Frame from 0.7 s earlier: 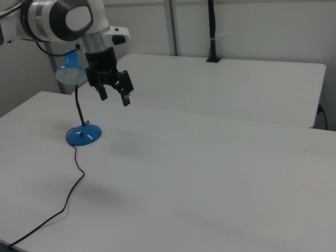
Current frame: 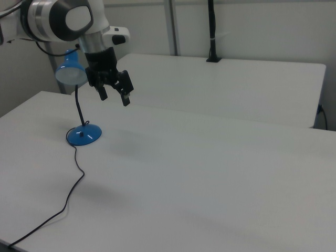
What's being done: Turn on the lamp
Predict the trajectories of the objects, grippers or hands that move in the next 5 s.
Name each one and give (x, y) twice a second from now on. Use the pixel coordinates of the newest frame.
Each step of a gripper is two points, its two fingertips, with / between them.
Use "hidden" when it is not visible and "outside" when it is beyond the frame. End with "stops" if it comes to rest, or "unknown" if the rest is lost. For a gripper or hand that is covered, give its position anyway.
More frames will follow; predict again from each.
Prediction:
gripper: (126, 105)/(106, 100) (127, 105)/(106, 101) (119, 108)/(114, 107) (113, 110)/(113, 110) (97, 121)/(96, 121) (85, 127)/(85, 127) (80, 130)/(80, 130) (80, 130)/(80, 130) (81, 131)/(80, 131) stops

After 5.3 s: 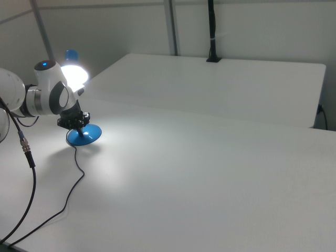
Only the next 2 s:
gripper: (81, 133)/(81, 133) (83, 130)/(82, 130) (104, 131)/(103, 131) (112, 111)/(111, 110) (119, 111)/(104, 108)

